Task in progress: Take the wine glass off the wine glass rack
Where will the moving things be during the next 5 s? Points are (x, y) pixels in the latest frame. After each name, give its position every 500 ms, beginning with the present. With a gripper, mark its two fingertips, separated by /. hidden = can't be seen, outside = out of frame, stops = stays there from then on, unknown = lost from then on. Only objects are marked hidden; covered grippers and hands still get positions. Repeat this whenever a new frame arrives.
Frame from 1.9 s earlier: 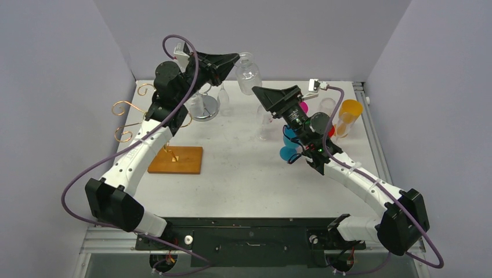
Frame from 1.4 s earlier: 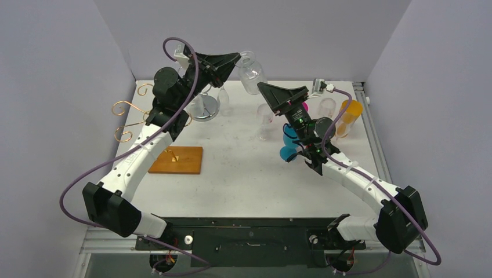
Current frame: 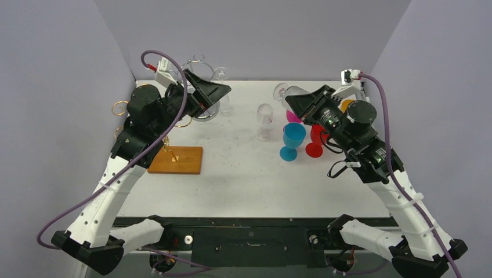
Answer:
clear wine glass: (294, 96) hidden hidden (262, 149) stops
robot's left gripper: (218, 97)/(229, 87) (181, 107)/(202, 102) (163, 114)/(187, 109) (167, 114)/(190, 109) (170, 108)/(194, 102) (169, 95)/(193, 88) (191, 104)/(215, 100) (217, 153)/(241, 157) (212, 173)/(235, 176) (210, 169)/(231, 169) (205, 166)/(225, 162)
robot's right gripper: (287, 97)/(287, 97) (256, 138)/(258, 137) (251, 149)/(252, 149) (255, 149)/(256, 149) (251, 146)/(258, 145) (251, 136)/(260, 134) (260, 122)/(271, 122) (287, 108)/(298, 111) (290, 109)/(301, 112) (289, 112)/(301, 115) (287, 113)/(299, 116)

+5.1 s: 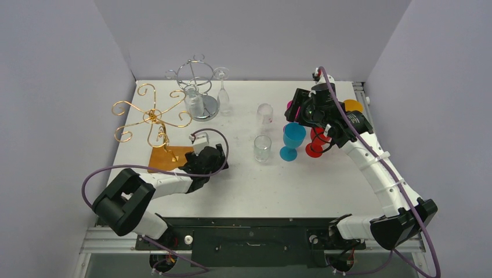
gold wire rack with wooden base: (160, 134) (139, 131) (130, 131) stops
robot's left gripper: (204, 165)/(223, 160) (185, 165)/(202, 154) (175, 166)/(189, 152) (189, 162)/(207, 152) (211, 136)/(234, 131) (188, 101)/(205, 93) (183, 94)/(192, 87) (186, 100)/(191, 91) (190, 98)/(193, 92) (191, 97)/(193, 92) (189, 94)/(191, 90)
robot's right gripper: (287, 113)/(298, 116) (286, 116)/(298, 118) (285, 117)/(297, 120) (285, 119)/(297, 121) (281, 109)/(292, 112) (273, 106)/(283, 109) (267, 104)/(277, 108) (267, 104)/(276, 107) (271, 103)/(280, 106) stops

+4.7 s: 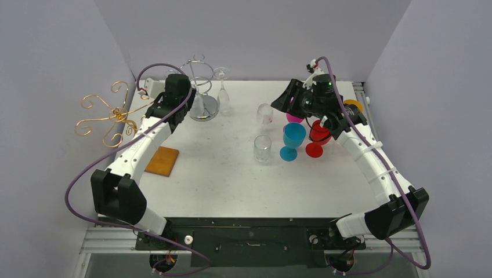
clear wine glass: (193, 99) (193, 99) (193, 99) (193, 100) (192, 102) (195, 103) (200, 103) (205, 104) (219, 99) (236, 91) (252, 79)
robot's left gripper: (189, 96)/(191, 90) (190, 93)/(191, 91) (191, 91)/(191, 90) (189, 92)/(189, 92) (190, 94)/(190, 93) (192, 96)/(192, 96) (199, 98)/(199, 98) (205, 99)/(205, 99) (206, 91)/(206, 91) (233, 84)/(233, 84) (242, 70)/(242, 70)
robot's right gripper: (273, 104)/(281, 107) (274, 106)/(281, 108) (274, 106)/(281, 108) (275, 106)/(281, 109) (275, 107)/(281, 110) (275, 107)/(281, 110) (275, 107)/(282, 110) (275, 107)/(282, 110) (271, 107)/(280, 110) (270, 103)/(282, 110) (275, 86)/(279, 95)

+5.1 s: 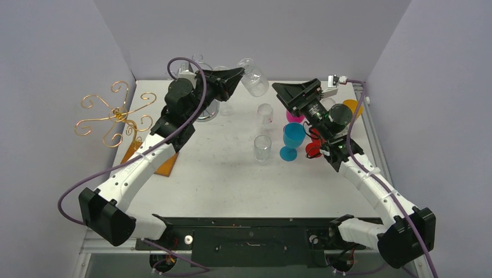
clear wine glass: (254, 78) (256, 75) (260, 73) (267, 78) (276, 90) (287, 110) (288, 150) (278, 166) (276, 168) (274, 170) (273, 171)
robot's left gripper: (243, 69)/(243, 69) (245, 66)/(245, 66) (246, 61)/(246, 61) (250, 67)/(250, 66) (254, 93)/(246, 74) (232, 113)/(241, 103) (218, 121)/(236, 117) (202, 117)/(223, 115) (196, 117)/(217, 115) (196, 117)/(218, 114) (201, 112)/(221, 106)
robot's right gripper: (275, 83)/(278, 92) (274, 76)/(273, 83) (272, 76)/(268, 80) (274, 78)/(273, 79) (276, 88)/(276, 88) (286, 109)/(287, 109) (281, 151)/(282, 151) (267, 169)/(268, 169) (265, 174)/(266, 174) (261, 167)/(268, 166) (264, 161)/(275, 159)

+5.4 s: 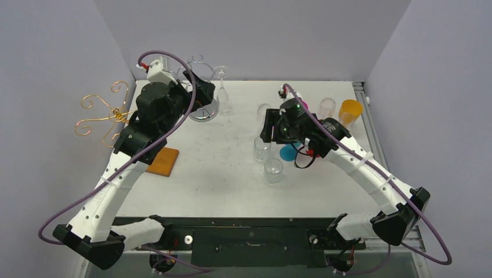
robot's left gripper: (191, 94)/(213, 85) (192, 83)/(212, 74) (208, 83)/(218, 71) (218, 85)/(223, 74) (219, 81)/(223, 73) (217, 82)/(219, 76) (219, 78)/(220, 75) (220, 77)/(220, 75) (219, 77)/(219, 77) stops
robot's right gripper: (262, 135)/(274, 135) (241, 86)/(252, 90) (257, 82)/(266, 88) (279, 76)/(288, 82) (288, 75)/(296, 81) (289, 78)/(297, 84) (290, 78)/(298, 83) (290, 79)/(297, 85) stops

